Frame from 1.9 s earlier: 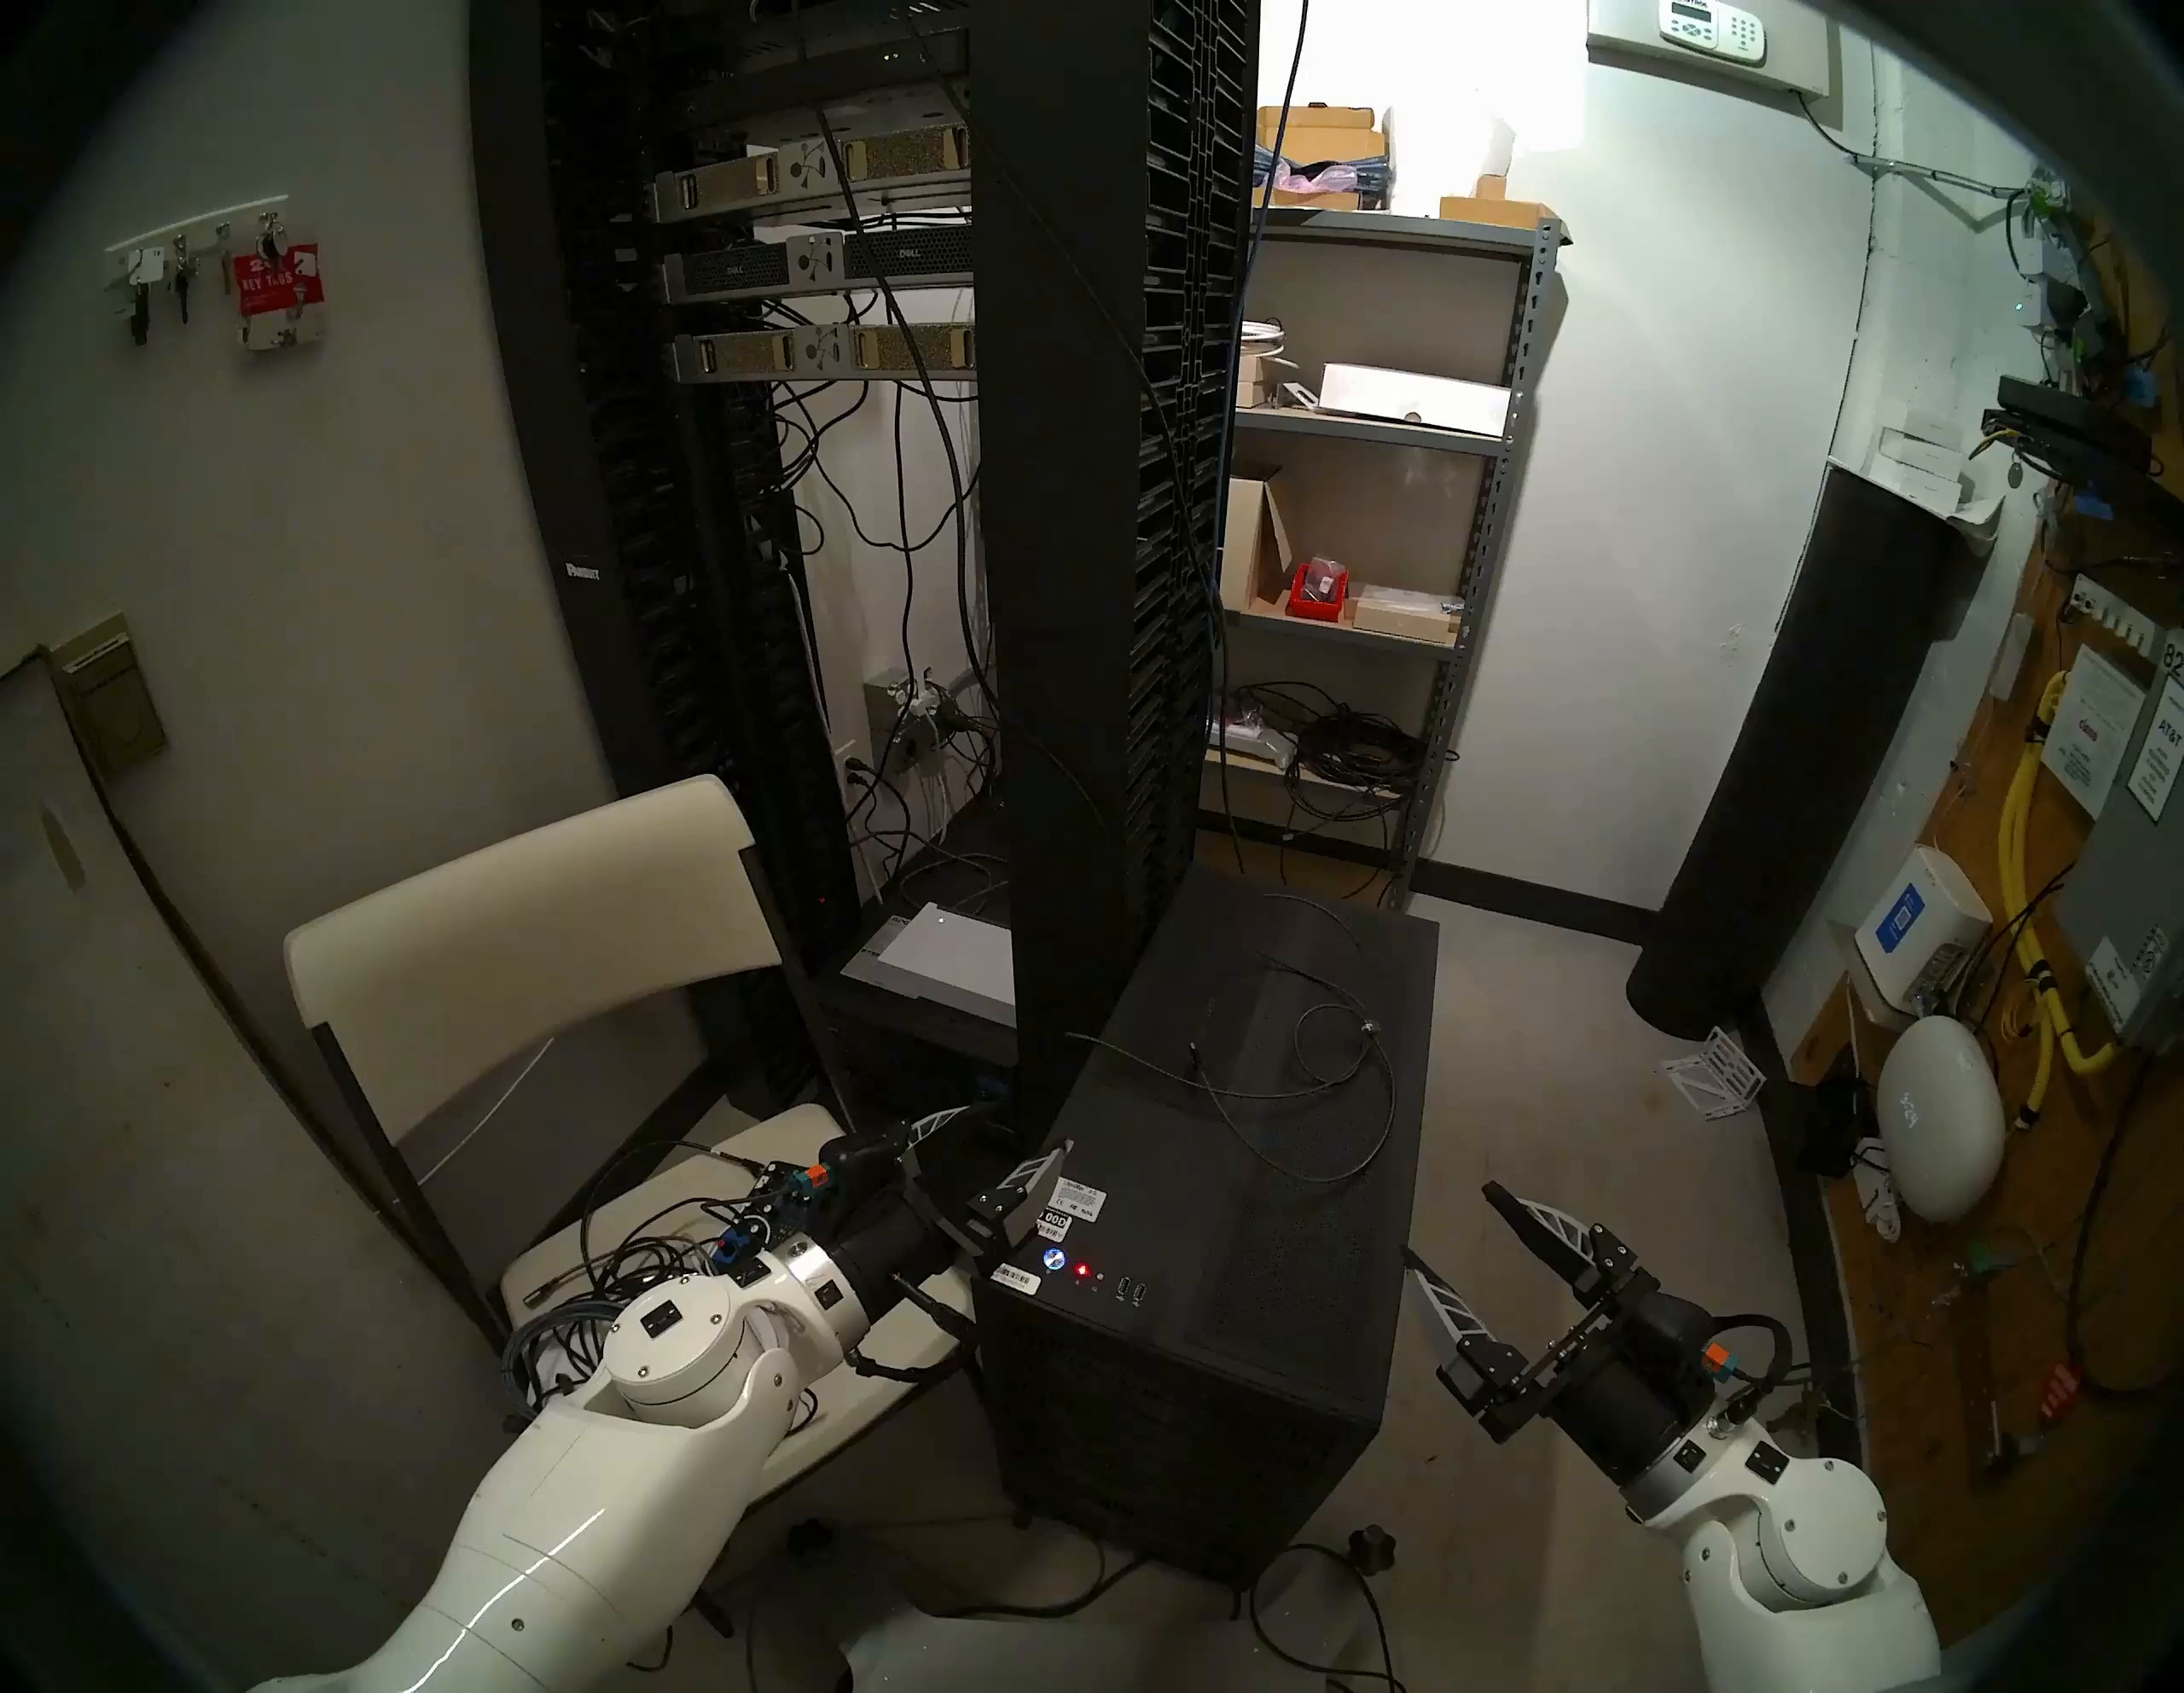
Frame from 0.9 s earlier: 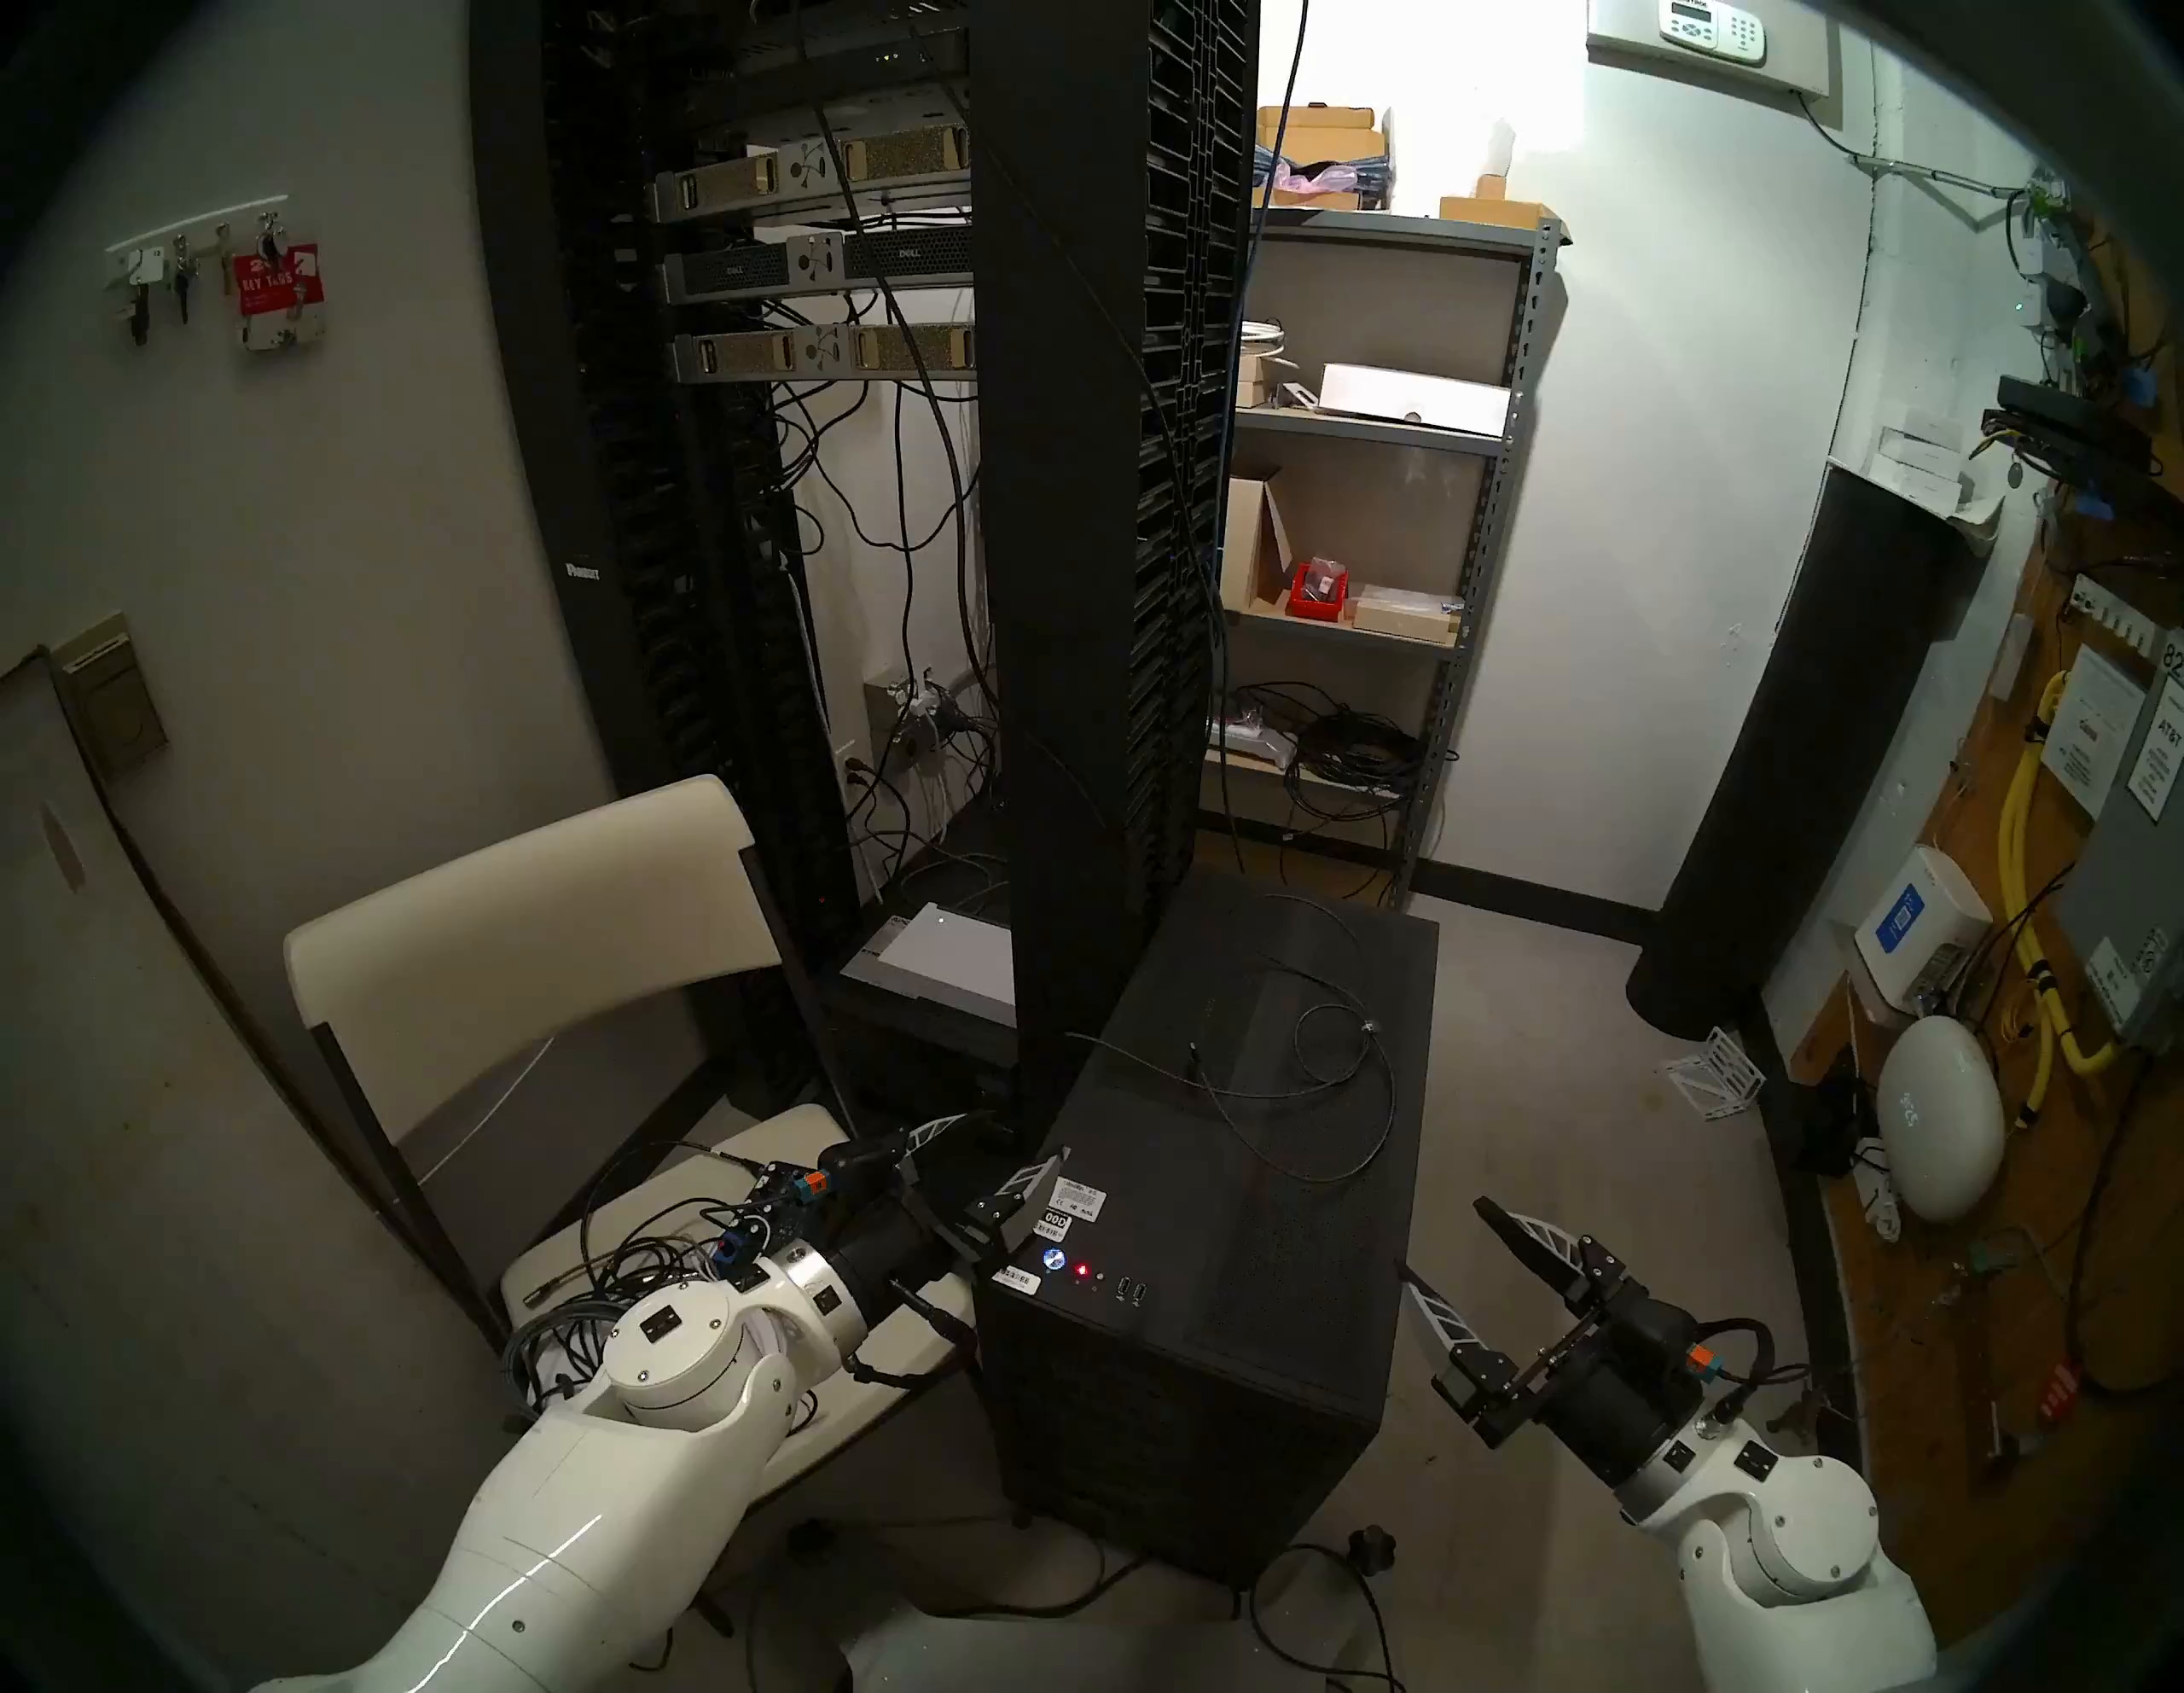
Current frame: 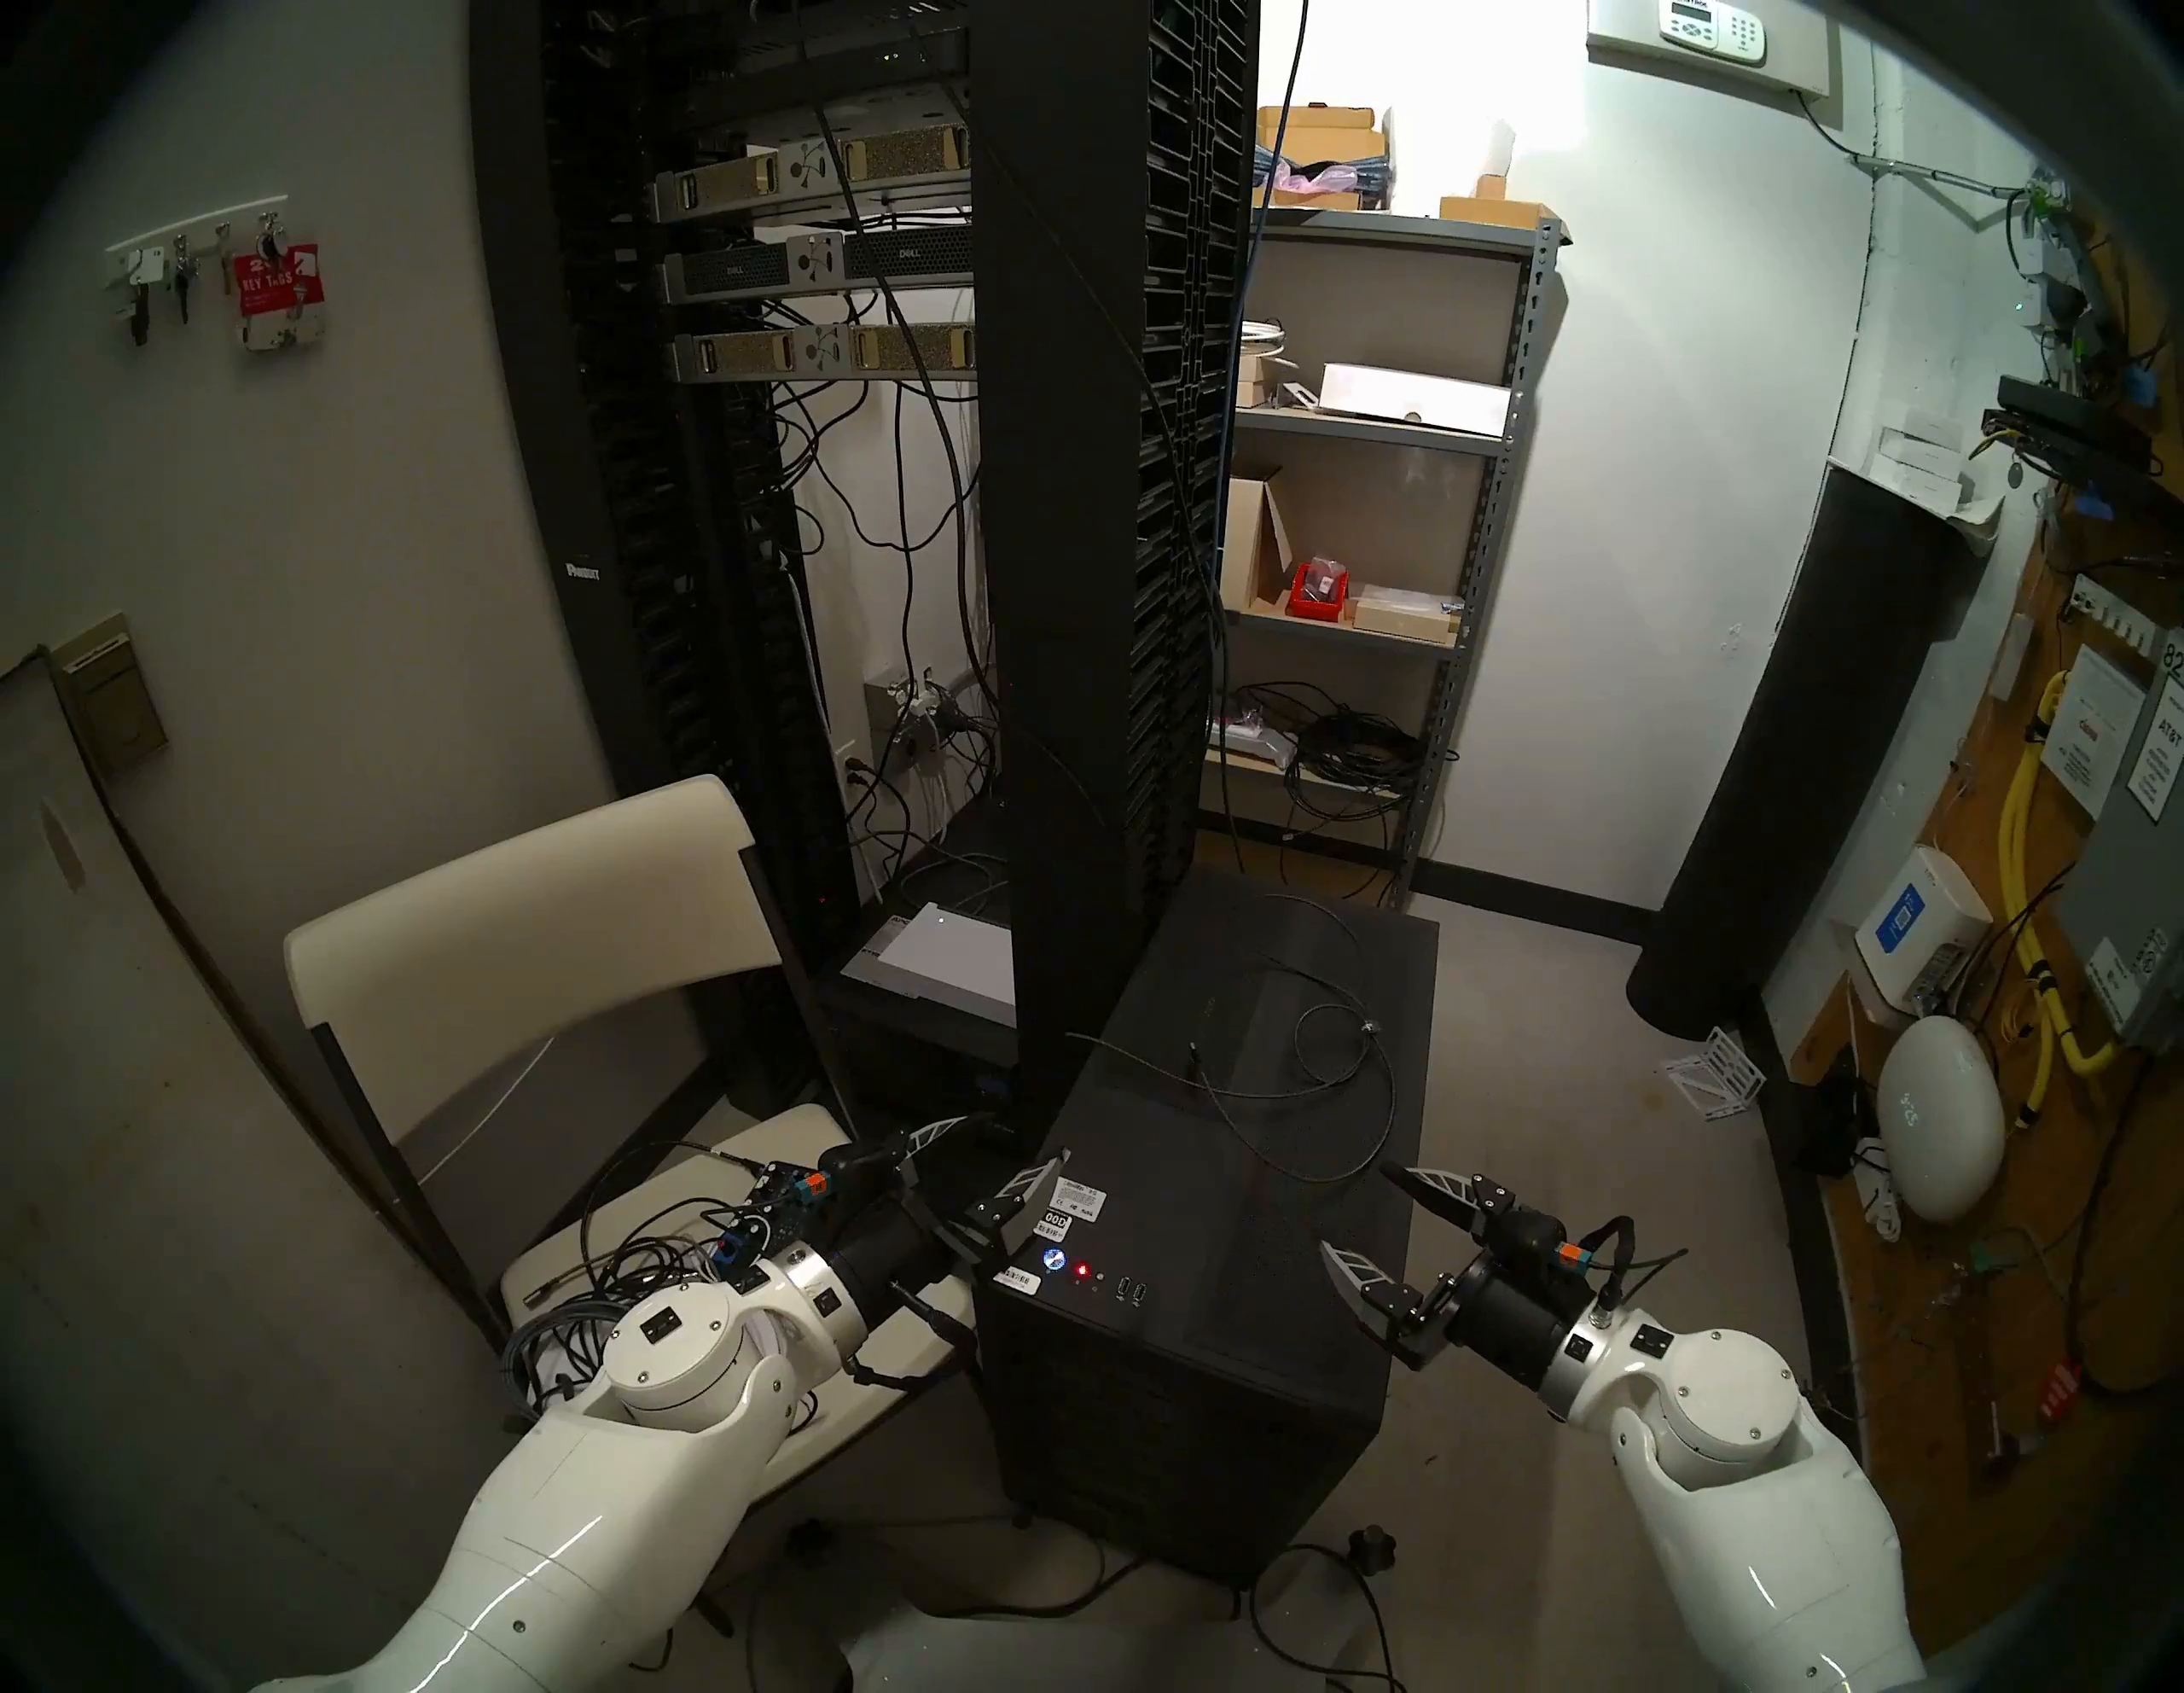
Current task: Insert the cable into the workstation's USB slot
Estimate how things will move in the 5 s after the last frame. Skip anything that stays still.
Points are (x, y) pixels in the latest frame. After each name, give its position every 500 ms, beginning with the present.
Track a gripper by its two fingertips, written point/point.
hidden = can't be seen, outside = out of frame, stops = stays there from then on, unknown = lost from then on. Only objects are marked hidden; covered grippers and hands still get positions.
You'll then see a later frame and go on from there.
robot's left gripper: (990, 1113)/(1058, 1145) (990, 1114)/(1059, 1147) (990, 1115)/(1059, 1147) (990, 1115)/(1059, 1147) (990, 1115)/(1059, 1147) (994, 1114)/(1062, 1146) (1072, 1093)/(1130, 1119) (1153, 1120)/(1199, 1123) (1169, 1087)/(1213, 1073) (1182, 1081)/(1223, 1067) (1204, 1083)/(1210, 1080)
robot's right gripper: (1381, 1171)/(1316, 1229) (1351, 1160)/(1290, 1217) (1311, 1155)/(1267, 1198) (1287, 1147)/(1250, 1185) (1271, 1144)/(1243, 1176) (1246, 1128)/(1244, 1130) (1258, 1118)/(1256, 1121) (1255, 1152)/(1253, 1155) (1251, 1195)/(1249, 1198) stops

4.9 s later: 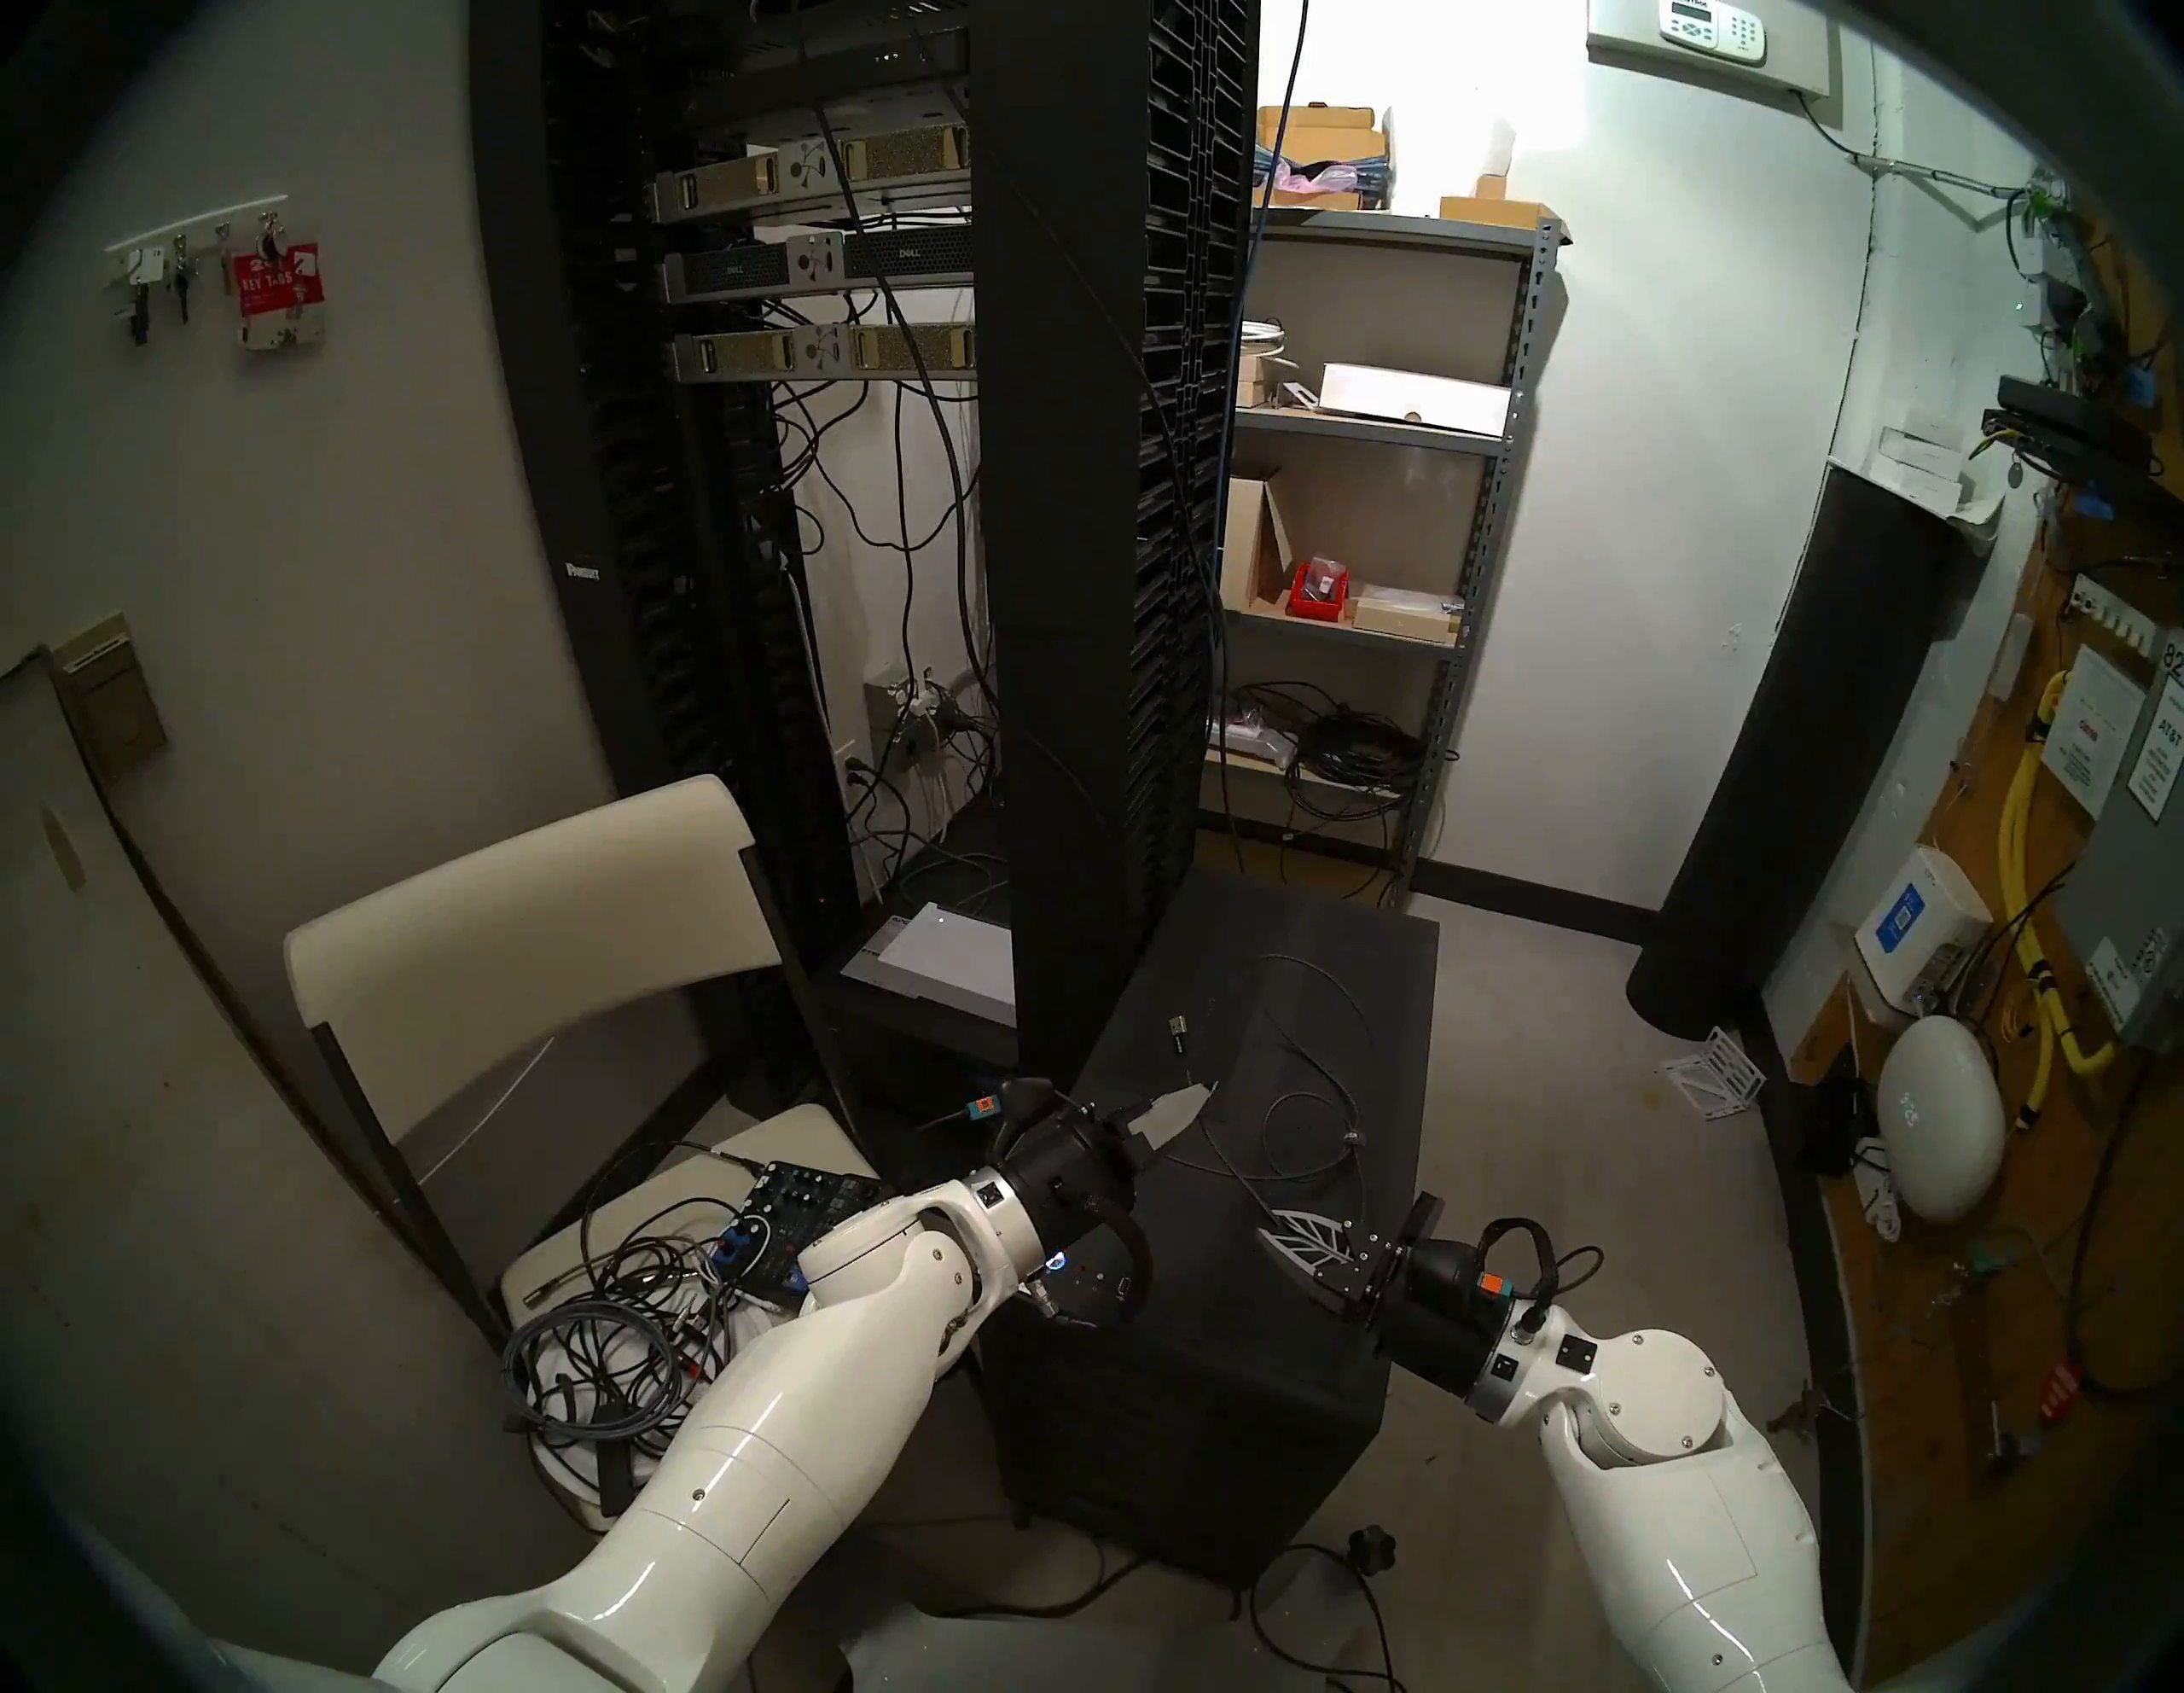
robot's left gripper: (1199, 1085)/(1216, 1079) (1209, 1097)/(1211, 1097) (1198, 1158)/(1200, 1159) (1203, 1207)/(1206, 1210) (1193, 1236)/(1195, 1239) (1184, 1202)/(1186, 1205) (1196, 1172)/(1198, 1175) (1177, 1157)/(1179, 1158) (1190, 1131)/(1192, 1132) stops
robot's right gripper: (1251, 1210)/(1249, 1213) (1243, 1223)/(1241, 1226) (1272, 1181)/(1231, 1246) (1260, 1161)/(1238, 1194) (1240, 1177)/(1219, 1210) (1253, 1199)/(1232, 1231) (1244, 1203)/(1224, 1235) (1245, 1223)/(1222, 1264) (1233, 1256)/(1204, 1307) (1237, 1245)/(1211, 1286) (1221, 1226)/(1200, 1262)

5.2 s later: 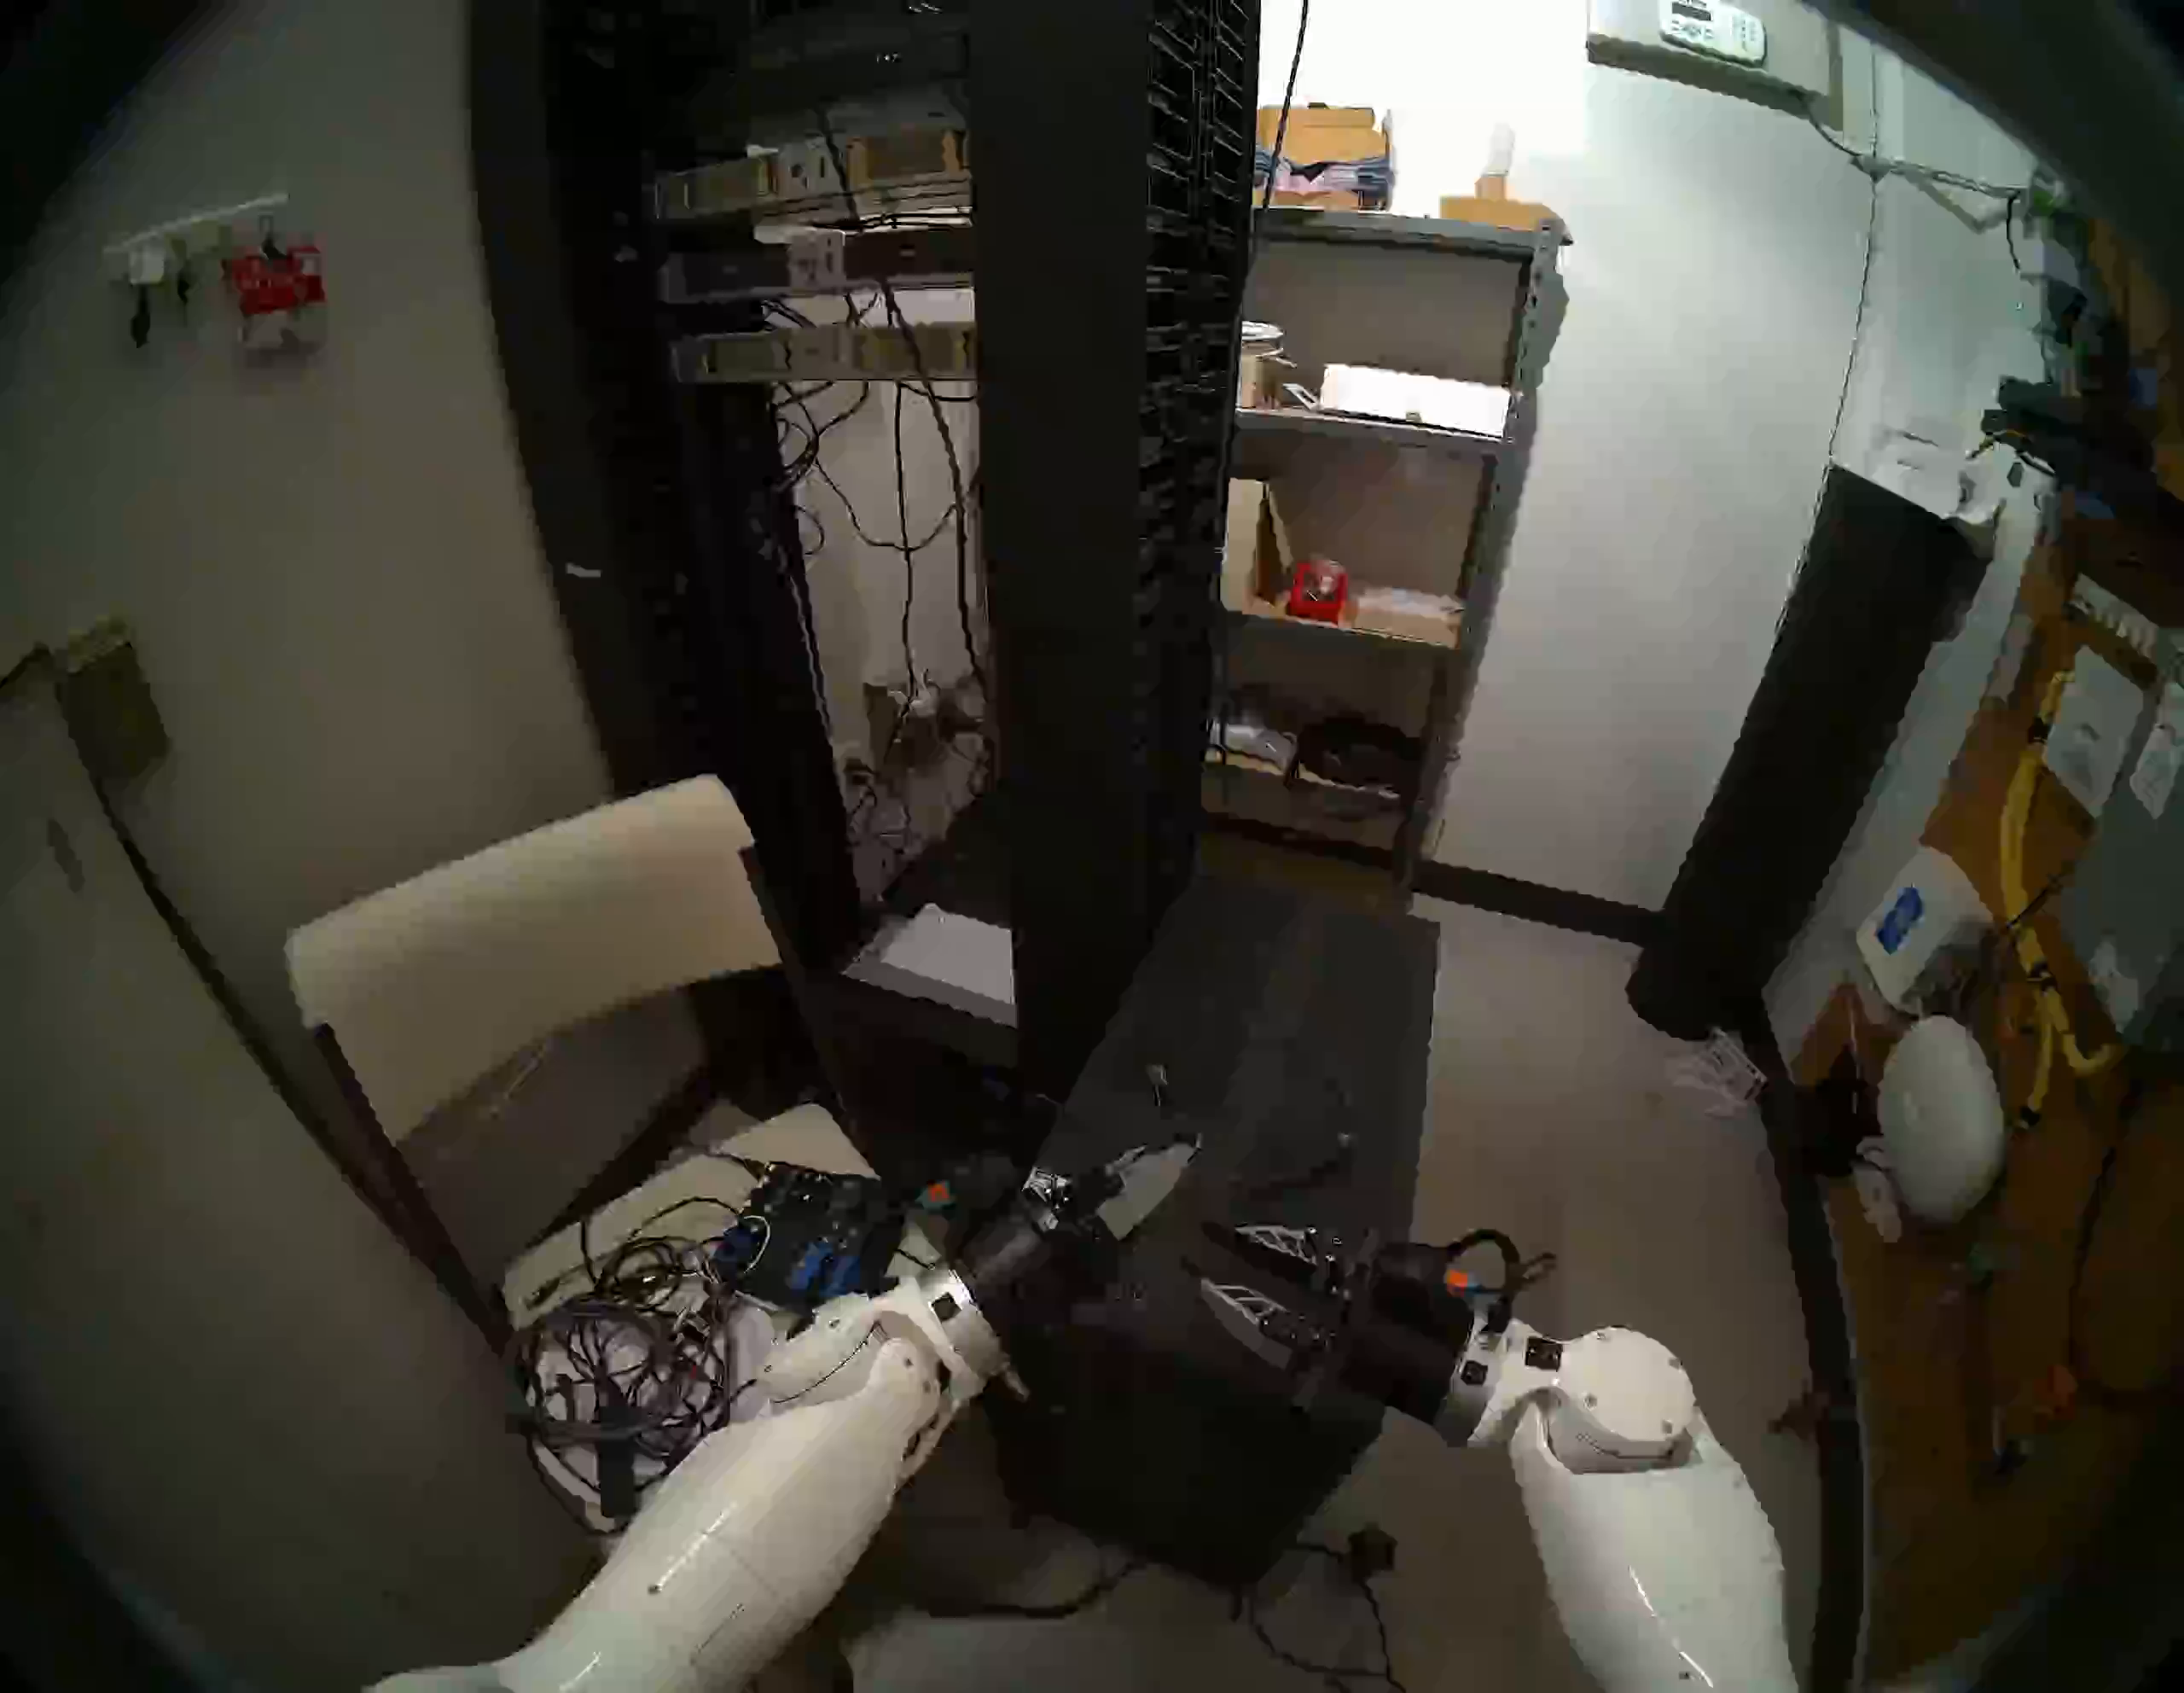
robot's left gripper: (1189, 1135)/(1191, 1136) (1179, 1122)/(1180, 1122) (1185, 1119)/(1186, 1120) (1190, 1131)/(1194, 1132) (1186, 1137)/(1191, 1139) (1179, 1129)/(1190, 1134) (1175, 1128)/(1198, 1135) (1175, 1127)/(1203, 1139) (1126, 1140)/(1173, 1177) (1112, 1153)/(1167, 1231) (1101, 1139)/(1150, 1229)
robot's right gripper: (1211, 1228)/(1189, 1266) (1214, 1240)/(1189, 1280) (1226, 1243)/(1224, 1246) (1237, 1227)/(1235, 1230) (1231, 1231)/(1229, 1234) (1228, 1229)/(1227, 1233) (1229, 1225)/(1227, 1228) (1234, 1218)/(1232, 1221) (1252, 1209)/(1250, 1211) (1259, 1204)/(1257, 1207) (1256, 1222)/(1254, 1225)

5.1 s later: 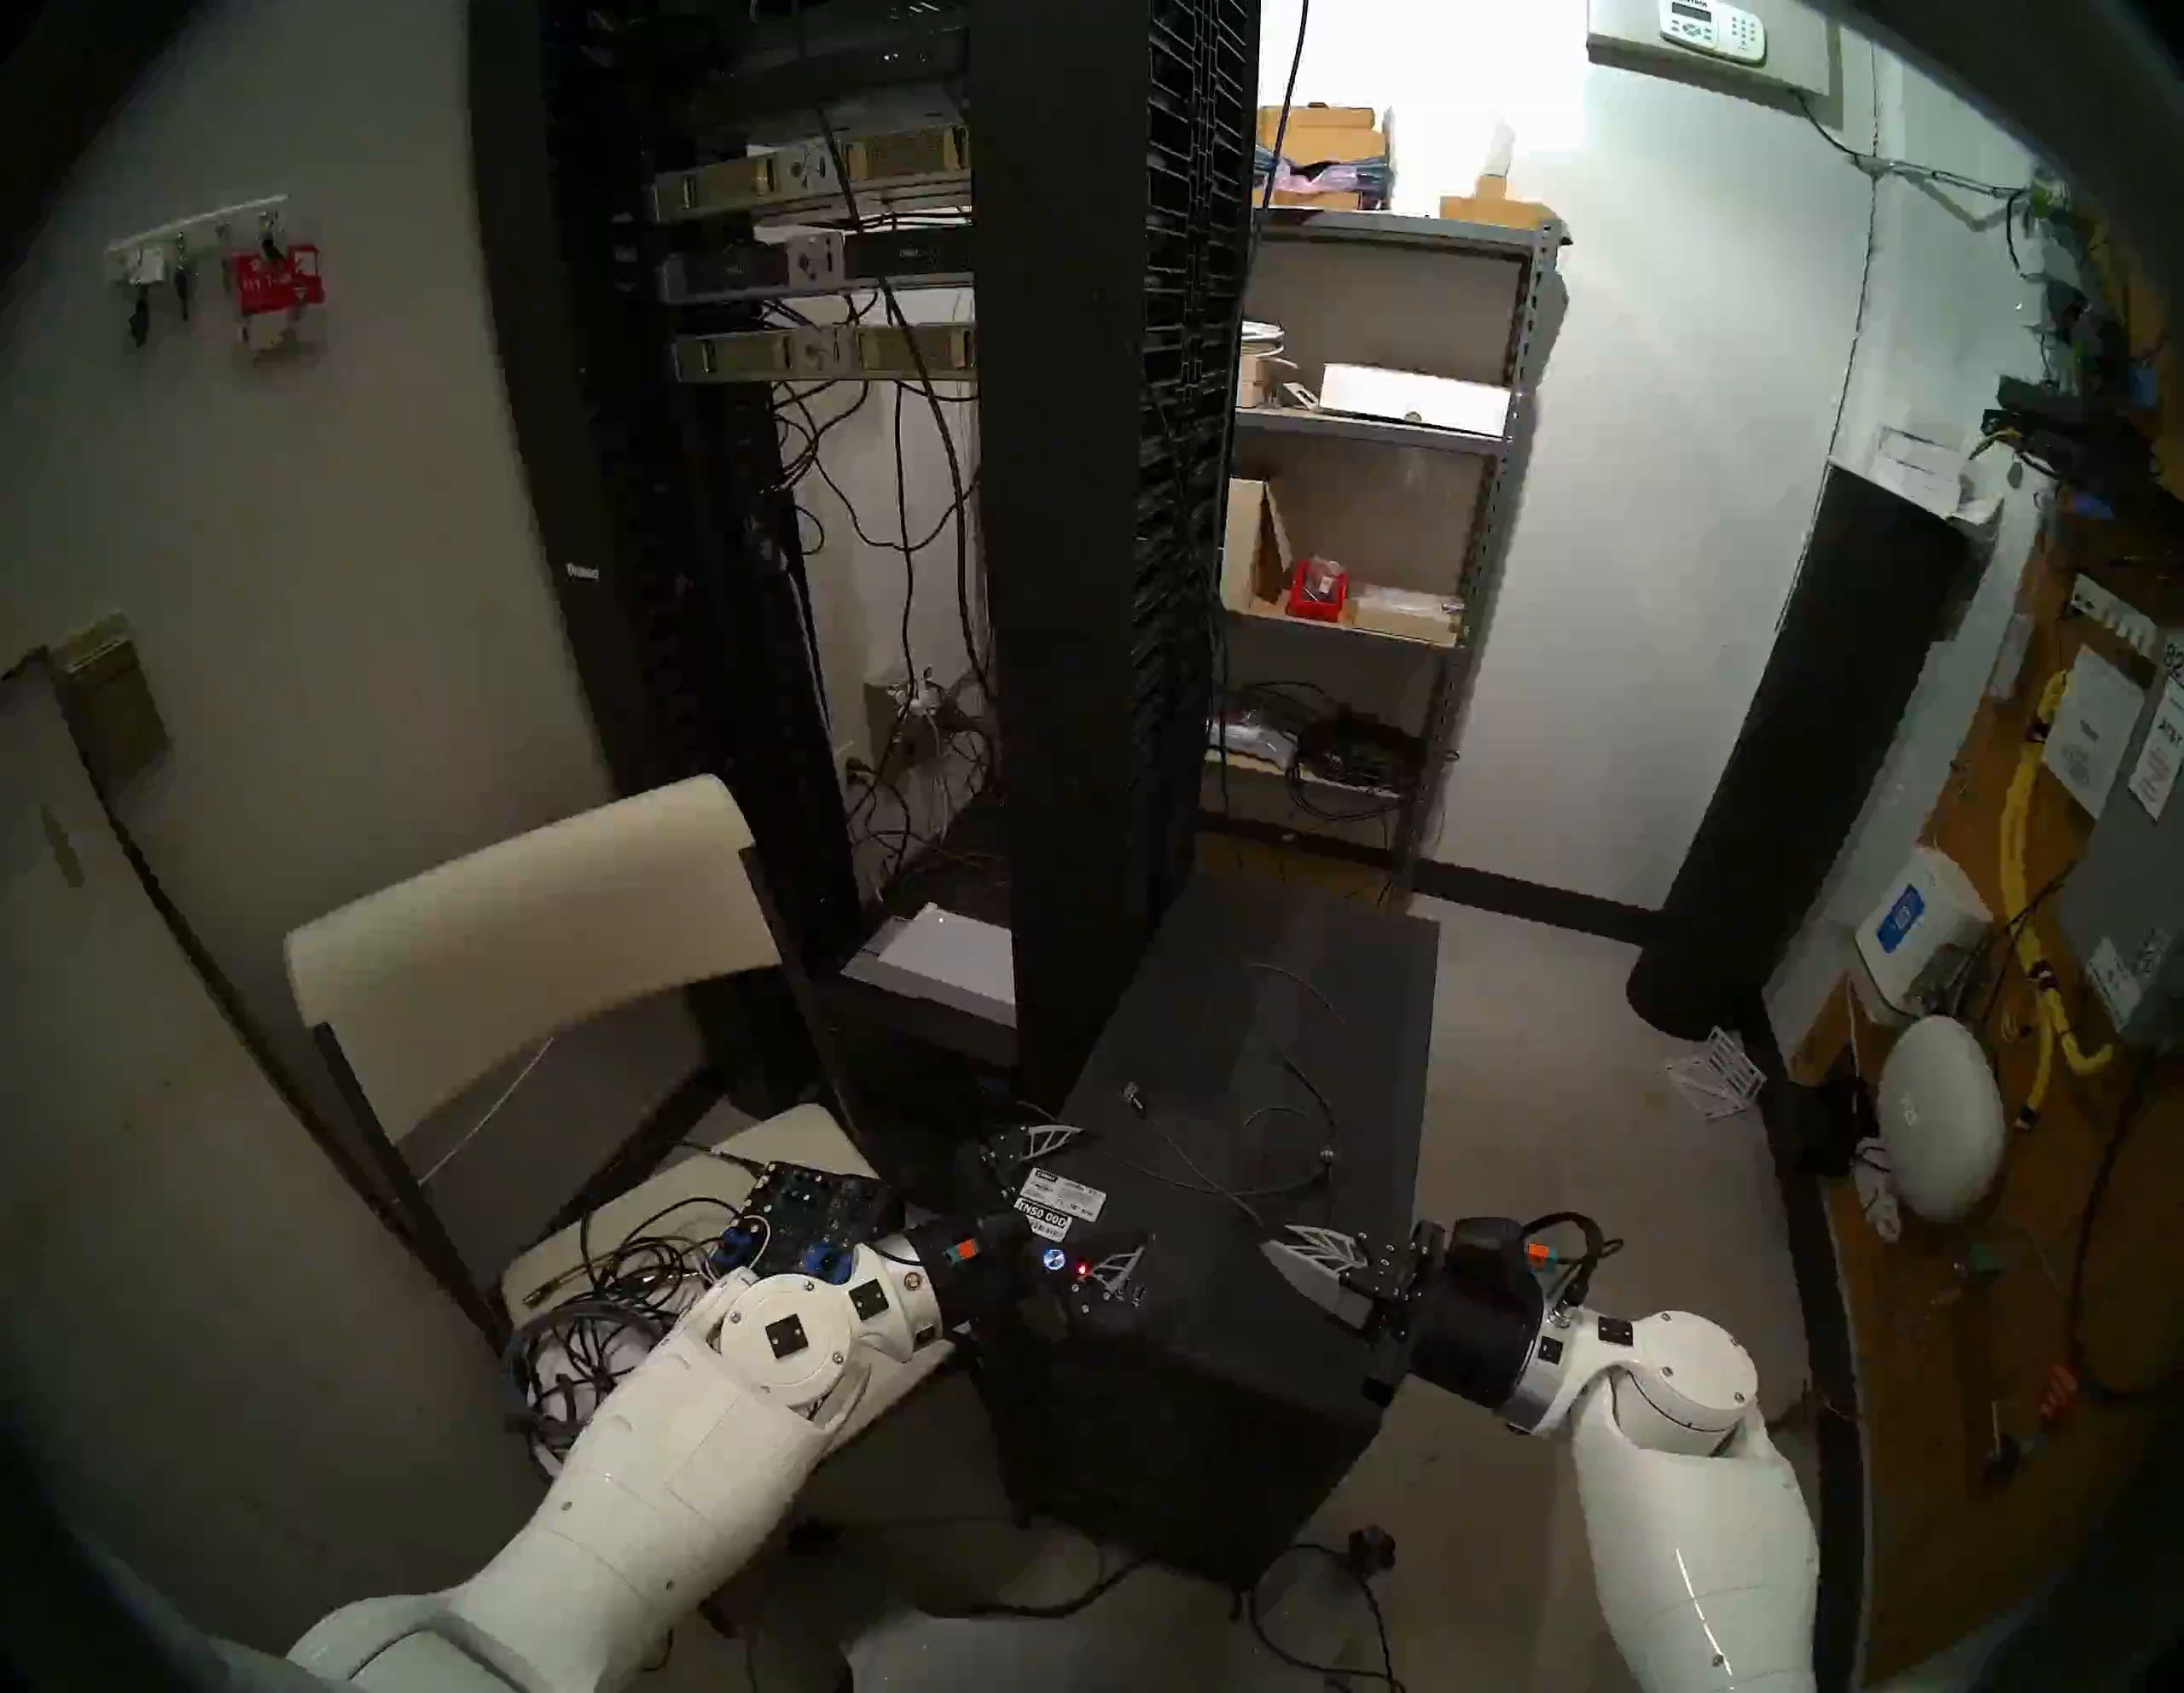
robot's left gripper: (1097, 1133)/(1145, 1223) (1094, 1089)/(1140, 1173) (1117, 1099)/(1157, 1176) (1116, 1093)/(1154, 1165) (1125, 1105)/(1141, 1134) (1121, 1093)/(1147, 1140) (1123, 1089)/(1153, 1143) (1137, 1109)/(1152, 1135) (1149, 1126)/(1154, 1134) (1154, 1135)/(1158, 1142) (1135, 1162)/(1140, 1169)

